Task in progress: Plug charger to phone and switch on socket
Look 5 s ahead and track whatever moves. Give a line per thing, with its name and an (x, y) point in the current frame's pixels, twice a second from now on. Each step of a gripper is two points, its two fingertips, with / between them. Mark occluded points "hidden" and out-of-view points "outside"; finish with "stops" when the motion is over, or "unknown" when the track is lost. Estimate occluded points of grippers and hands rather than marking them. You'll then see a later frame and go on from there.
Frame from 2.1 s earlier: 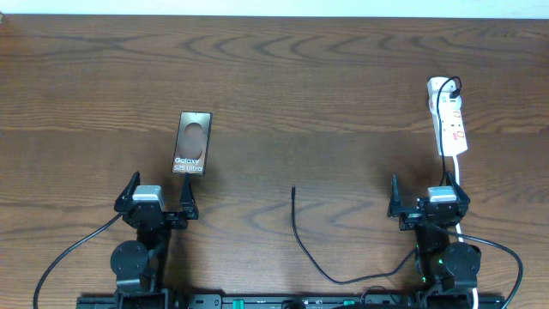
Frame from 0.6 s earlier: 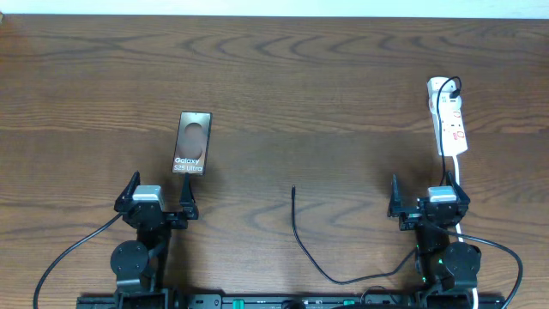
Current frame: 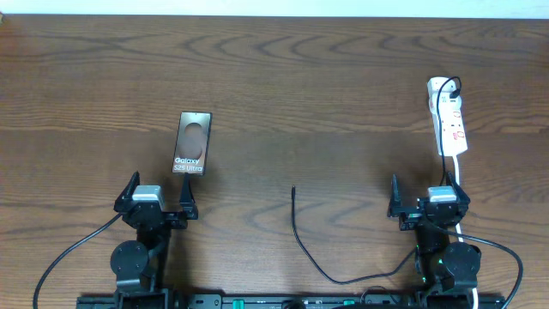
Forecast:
robot's left gripper: (141, 176)/(187, 177) (141, 175)/(186, 176) (121, 125)/(173, 125) (133, 80)/(179, 79) (144, 99)/(187, 96) (145, 101)/(188, 98) (157, 119)/(196, 116) (157, 122)/(197, 123) (162, 130)/(201, 130) (165, 137)/(203, 137) (176, 130)/(214, 132)

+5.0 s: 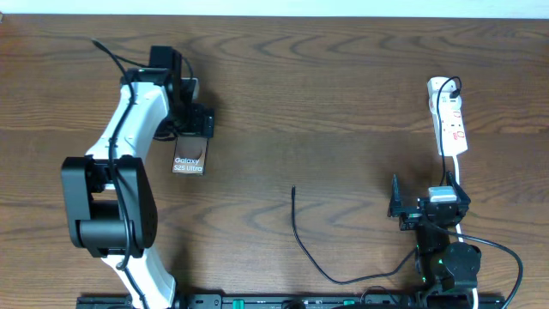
robot's left gripper: (175, 130)/(212, 132) (174, 128)/(212, 132) (175, 133)/(213, 136) (176, 136)/(214, 139) (177, 135)/(214, 138) (178, 138)/(215, 141) (179, 141)/(215, 144) (179, 141)/(215, 144) (174, 142)/(210, 144) stops

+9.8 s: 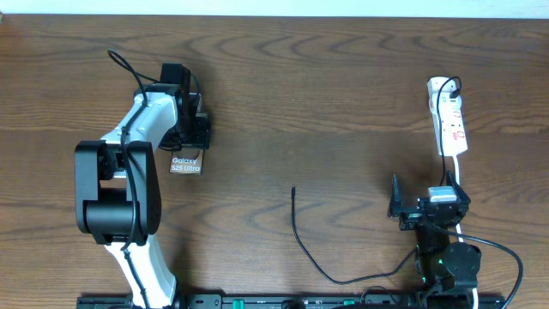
Galaxy smartphone: (189, 143) (189, 143) (189, 143) (187, 137) (184, 123) (195, 116) (215, 114) (211, 106) (215, 106) stops
robot's left gripper: (178, 143)/(204, 145) (178, 143)/(204, 145) (178, 143)/(204, 145) (177, 143)/(203, 144) (169, 118)/(198, 120) (182, 118)/(210, 114) (209, 119)/(228, 105) (209, 118)/(213, 88) (214, 119)/(213, 85) stops

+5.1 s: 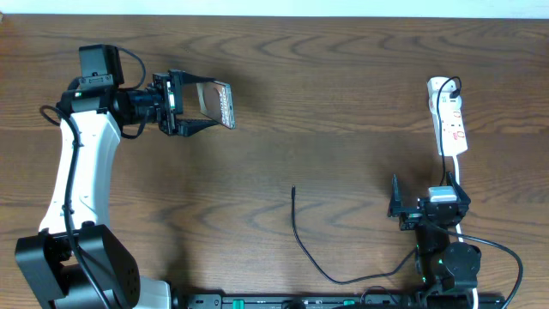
Galaxy smartphone: (216, 103) (213, 103) (213, 103) (213, 103) (211, 109) (212, 116) (223, 118) (234, 122) (238, 124) stops
robot's left gripper: (216, 115)/(214, 81) (212, 115)/(213, 83) (211, 115)/(213, 83) (211, 115)/(213, 83) (201, 119)/(206, 88) (204, 126)/(211, 95) (216, 130)/(222, 99) (229, 134)/(235, 103) (232, 135)/(239, 104) (237, 136)/(243, 106) (238, 137)/(244, 106)
robot's right gripper: (395, 177)/(445, 173) (396, 177)/(445, 173) (393, 170)/(445, 161) (381, 103)/(427, 88) (330, 70)/(339, 72) (304, 81)/(311, 94) (259, 119)/(270, 114) (238, 133)/(254, 127) (237, 128)/(253, 127) (234, 130)/(247, 129) (237, 128)/(246, 128)

